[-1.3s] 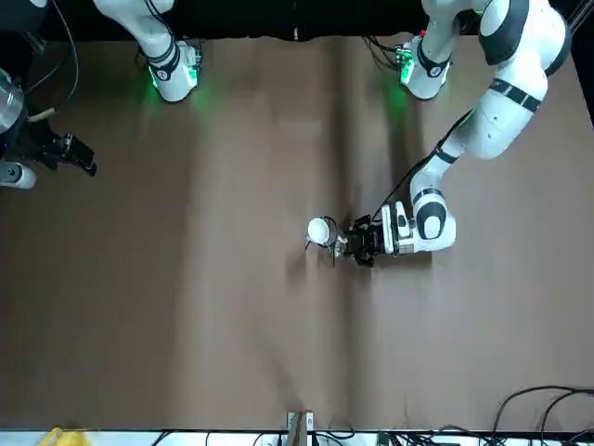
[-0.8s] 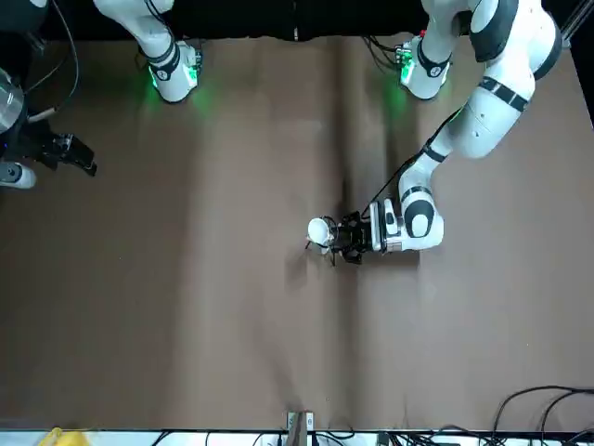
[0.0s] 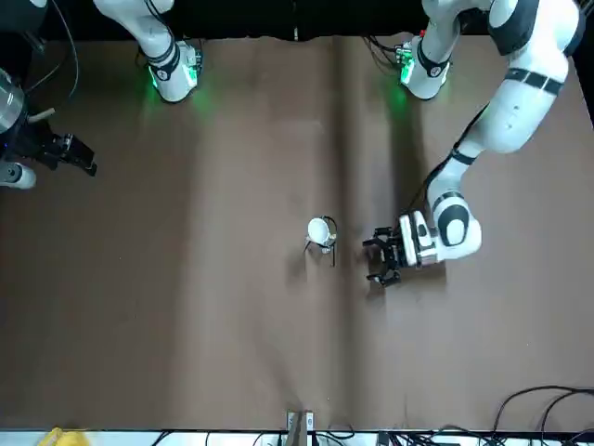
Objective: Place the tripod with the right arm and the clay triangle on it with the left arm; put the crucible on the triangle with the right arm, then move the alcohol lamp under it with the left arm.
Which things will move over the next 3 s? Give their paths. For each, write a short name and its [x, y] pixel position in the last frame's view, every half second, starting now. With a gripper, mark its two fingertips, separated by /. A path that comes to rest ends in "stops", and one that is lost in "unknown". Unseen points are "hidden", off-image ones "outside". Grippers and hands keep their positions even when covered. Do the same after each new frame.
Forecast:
right gripper: [363, 243]/[368, 278] [391, 251]/[395, 289] [402, 254]/[407, 296] [415, 246]/[432, 286] [437, 210]/[460, 234] [457, 184]/[472, 195] [466, 178]/[477, 184]

